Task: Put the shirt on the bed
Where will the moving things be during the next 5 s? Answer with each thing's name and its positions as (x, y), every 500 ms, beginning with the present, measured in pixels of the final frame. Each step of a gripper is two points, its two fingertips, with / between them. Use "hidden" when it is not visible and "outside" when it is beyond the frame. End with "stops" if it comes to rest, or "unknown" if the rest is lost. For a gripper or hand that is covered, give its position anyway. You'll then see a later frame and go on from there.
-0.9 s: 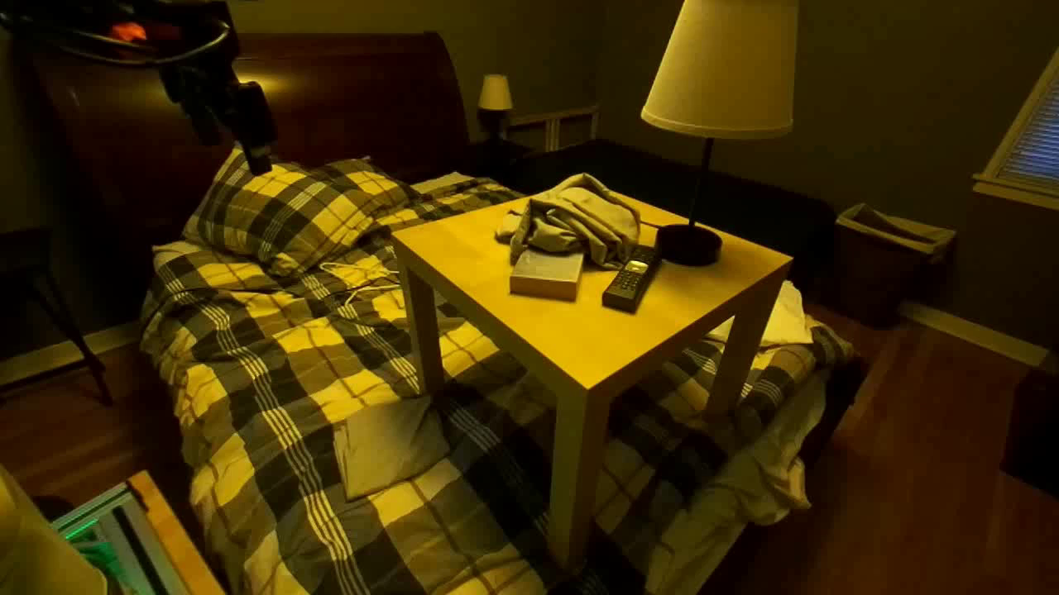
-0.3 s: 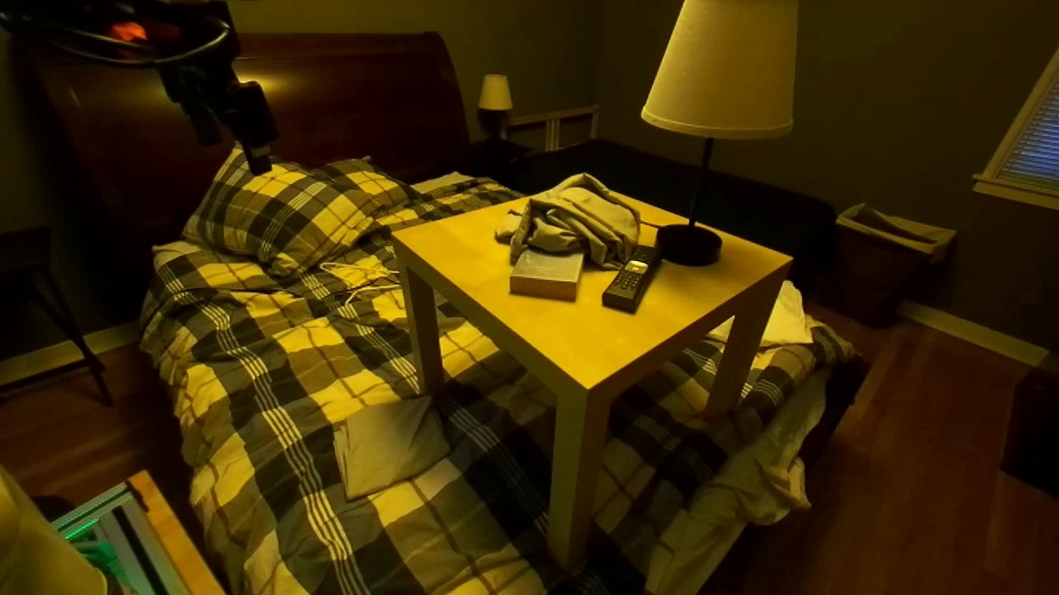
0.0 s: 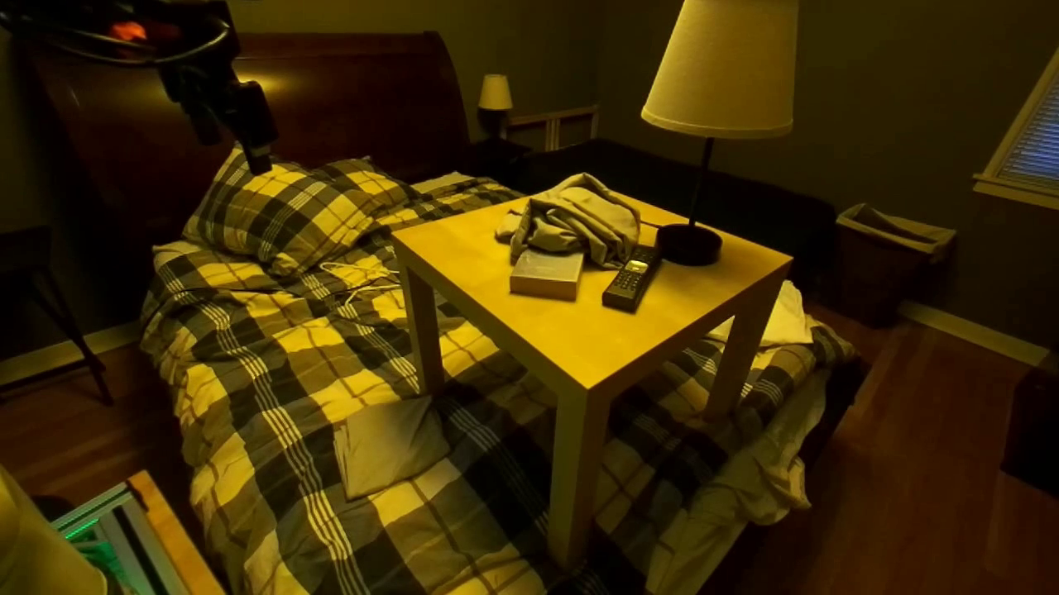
crumpled grey shirt: (572, 220) (572, 220) (572, 220) (572, 220) (572, 220) (570, 220) (561, 211) (519, 175) (443, 143) (373, 191) (343, 290)
gripper: (266, 172)/(219, 146) (361, 164)/(318, 143) (478, 192)/(439, 175) (554, 212)/(520, 196) (580, 224)/(553, 205) (568, 225)/(555, 215) (547, 205)/(546, 204) (519, 155)/(517, 154) (442, 100)/(440, 99) (369, 107)/(366, 106) (362, 147)/(335, 135)

